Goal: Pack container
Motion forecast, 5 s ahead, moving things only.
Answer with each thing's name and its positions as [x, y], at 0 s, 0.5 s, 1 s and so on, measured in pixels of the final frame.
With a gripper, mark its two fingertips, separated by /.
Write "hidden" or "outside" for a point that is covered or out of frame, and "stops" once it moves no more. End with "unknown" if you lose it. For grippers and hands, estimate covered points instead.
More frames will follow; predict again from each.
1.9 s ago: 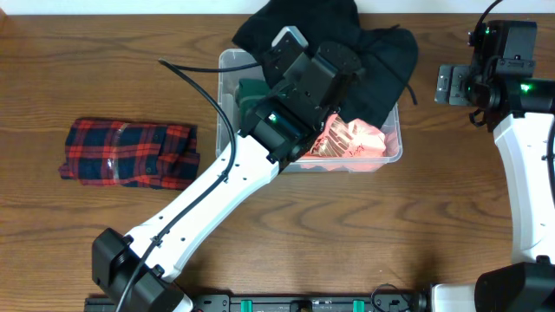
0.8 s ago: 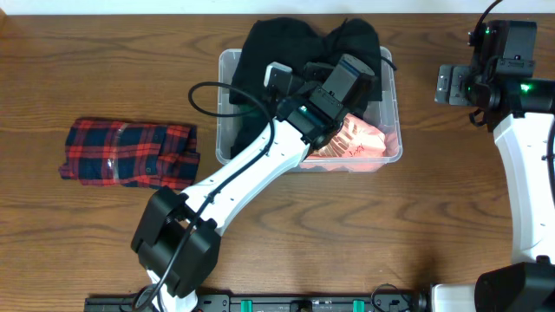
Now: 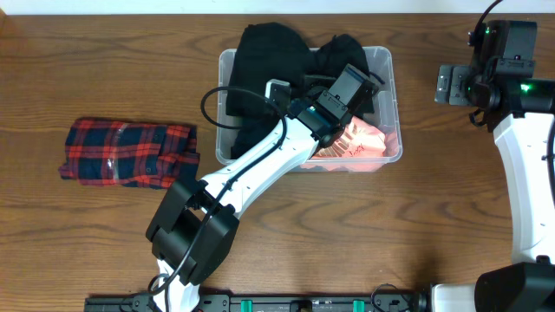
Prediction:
black garment: [297, 75] [296, 80] [291, 87] [290, 90] stops
robot's left gripper: [304, 96]/[308, 75] [308, 103]/[315, 62] [298, 112]/[303, 87] [300, 119]/[307, 76] [298, 120]/[308, 74] [255, 109]/[289, 72] [235, 83]/[284, 68] [212, 70]/[263, 65] [209, 57]/[213, 56] [236, 44]/[237, 44] [246, 65]/[247, 65]

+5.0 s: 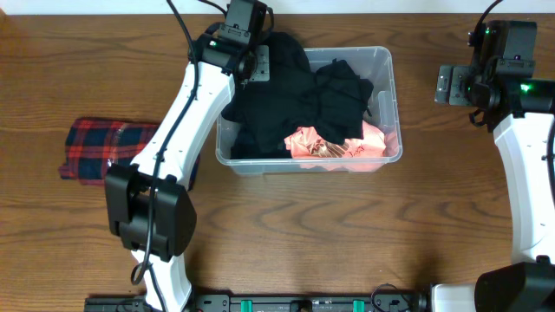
black garment: [290, 93] [290, 93] [291, 94] [293, 99] [295, 103] stops
robot's left gripper: [246, 65]/[247, 65] [249, 56]/[250, 56] [249, 72]/[250, 72] [241, 105]/[242, 105] [245, 111]/[246, 111] [250, 90]/[251, 90] [256, 68]/[257, 68] [262, 90]/[263, 90] [257, 60]/[258, 60] [261, 86]/[262, 86] [280, 136]/[282, 136]

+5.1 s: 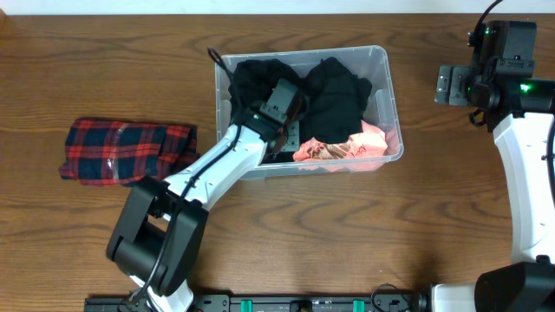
robot's left gripper: [279, 137]/[282, 137] [278, 135]/[281, 135] [296, 100]/[299, 101] [325, 141]/[327, 141] [321, 116]/[323, 117] [260, 59]/[263, 59] [257, 82]/[259, 83] [254, 80]/[256, 80] [240, 97]/[244, 97] [239, 125]/[242, 125] [245, 116]/[248, 116]

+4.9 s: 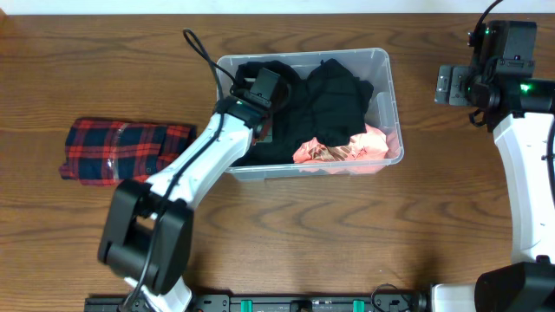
robot's left gripper: [241, 126]/[244, 126] [289, 74]/[292, 74] [328, 98]/[330, 99] [329, 101]/[331, 102] [160, 77]/[171, 73] [72, 148]/[98, 116] [77, 168]/[94, 135] [107, 188]/[117, 157] [116, 191]/[122, 159] [118, 189]/[123, 159] [120, 186]/[124, 159]

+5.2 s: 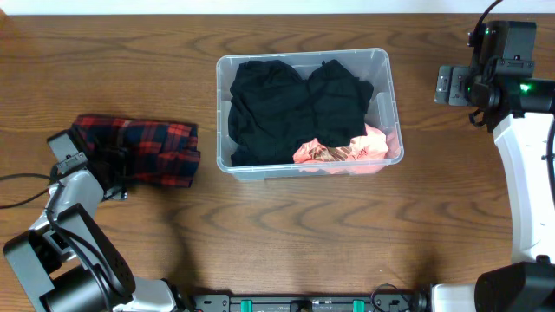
folded red plaid shirt: [134, 150] [134, 151] [139, 135] [176, 95] [259, 67] [307, 76] [321, 76] [309, 77] [247, 73] [246, 53] [270, 49]
robot's left gripper: [121, 184]/[125, 156] [126, 168]/[126, 166] [131, 158]/[131, 155] [159, 101]/[159, 98] [252, 74]/[252, 72] [293, 89]/[294, 88] [301, 88]/[302, 87] [288, 86]/[290, 85] [230, 80]/[233, 79] [225, 67]/[229, 68] [274, 41]/[278, 45]

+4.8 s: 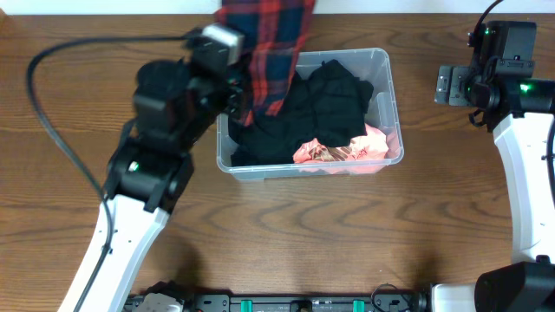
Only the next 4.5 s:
folded red plaid shirt: [265, 45] [278, 55] [291, 65] [304, 69] [311, 69] [309, 76] [309, 88] [310, 103] [312, 109] [314, 113]
robot's left gripper: [242, 50]/[247, 52] [291, 55]/[294, 59] [291, 60]/[293, 63] [313, 64]/[313, 68] [317, 66]/[317, 70] [312, 77]/[312, 80] [310, 90]/[311, 97] [299, 100]/[299, 143] [304, 101]/[307, 143] [339, 92]/[339, 93]

